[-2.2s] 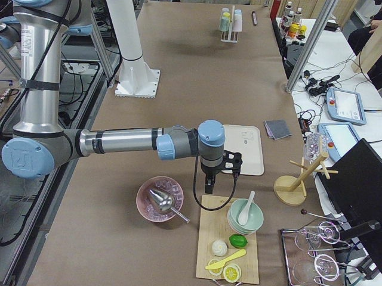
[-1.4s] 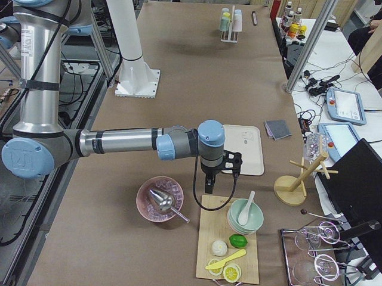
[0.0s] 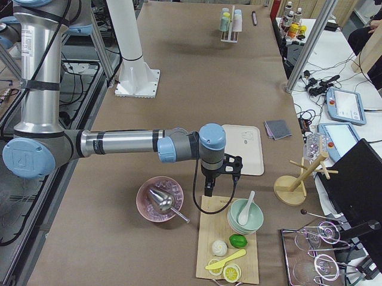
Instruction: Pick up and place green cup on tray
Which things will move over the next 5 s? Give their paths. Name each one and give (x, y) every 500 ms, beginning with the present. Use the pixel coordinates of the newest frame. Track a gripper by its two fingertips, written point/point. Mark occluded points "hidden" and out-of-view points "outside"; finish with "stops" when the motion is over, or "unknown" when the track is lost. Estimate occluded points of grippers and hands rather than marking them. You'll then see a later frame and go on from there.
robot's left gripper: outside outside outside outside outside outside outside outside outside (235, 1)/(226, 6) (232, 9)/(224, 11)
robot's right gripper: (213, 175)/(210, 194) (214, 174)/(211, 193) (214, 172)/(211, 192) (217, 166)/(215, 185) (228, 161)/(227, 178) (234, 167)/(234, 184) (235, 167)/(236, 183) (236, 167)/(237, 183) (235, 169)/(236, 182) stops

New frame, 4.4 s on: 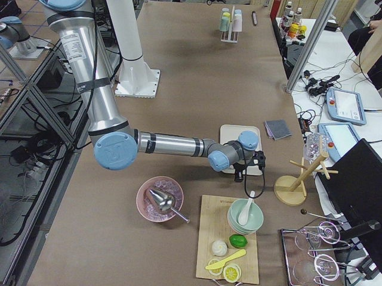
cream rectangular tray: (242, 150) (242, 150) (242, 150) (240, 149) (241, 139) (244, 124) (244, 109) (237, 93) (231, 84) (228, 83) (225, 86)
robot's left gripper: outside/(226, 5) (232, 8)/(224, 11) (228, 13)/(221, 13) (225, 18)/(219, 14) (221, 25)/(217, 19) (220, 28)/(216, 22) (220, 29)/(216, 23) (221, 30)/(217, 24) stops
robot's right gripper: (236, 170)/(237, 181) (236, 171)/(237, 180) (236, 174)/(236, 178) (237, 174)/(237, 175) (240, 166)/(240, 167) (241, 155)/(241, 156) (242, 128)/(242, 129) (229, 105)/(229, 106) (224, 100)/(224, 101) (222, 99)/(222, 100) (221, 101)/(221, 102)

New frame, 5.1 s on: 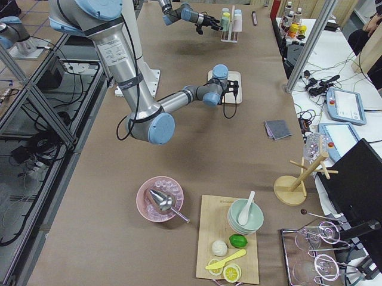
robot's right gripper: (220, 102)/(220, 103) (225, 95)/(224, 107) (234, 93)/(234, 107) (225, 106)/(229, 117) (223, 140)/(233, 151) (220, 166)/(224, 184) (219, 179)/(222, 199) (221, 175)/(222, 195) (216, 169)/(215, 189) (213, 172)/(211, 192) (213, 172)/(211, 192)

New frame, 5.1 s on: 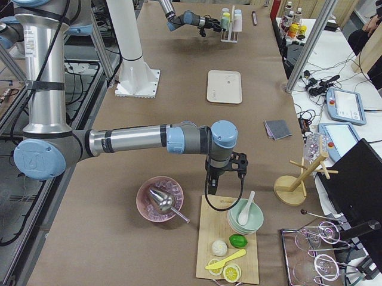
green cup: (224, 24) (224, 24) (224, 24) (224, 24) (224, 24) (224, 24) (224, 23) (225, 22) (226, 19) (225, 16) (225, 12)
robot's left gripper: (225, 33)/(223, 27) (226, 31)/(224, 26) (226, 31)/(224, 25) (226, 31)/(223, 26) (226, 31)/(223, 26) (226, 31)/(224, 26) (226, 31)/(224, 26) (227, 29)/(225, 24) (227, 27)/(225, 22) (227, 24)/(225, 19) (227, 21)/(226, 16)

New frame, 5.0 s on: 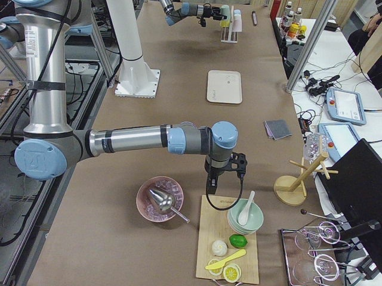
green cup: (225, 12) (227, 15) (228, 20) (229, 25) (227, 40) (224, 59) (223, 71) (225, 74) (227, 76) stops
robot's left gripper: (227, 21)/(226, 16) (229, 17)/(228, 13) (233, 16)/(231, 16) (233, 21)/(231, 27) (233, 36)/(228, 44) (229, 57)/(223, 64) (227, 71)/(222, 77) (229, 74)/(225, 81) (231, 75)/(228, 82) stops

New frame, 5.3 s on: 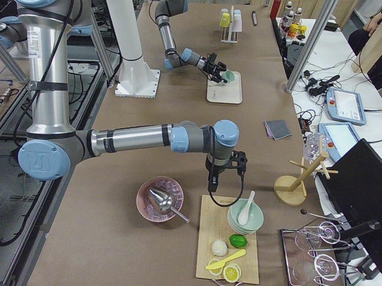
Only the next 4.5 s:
robot's left gripper: (231, 75)/(228, 83) (231, 75)/(227, 83) (231, 75)/(227, 83) (230, 75)/(227, 84) (230, 75)/(227, 84) (230, 75)/(227, 84) (231, 68)/(226, 78) (239, 55)/(234, 64) (251, 27)/(248, 35) outside

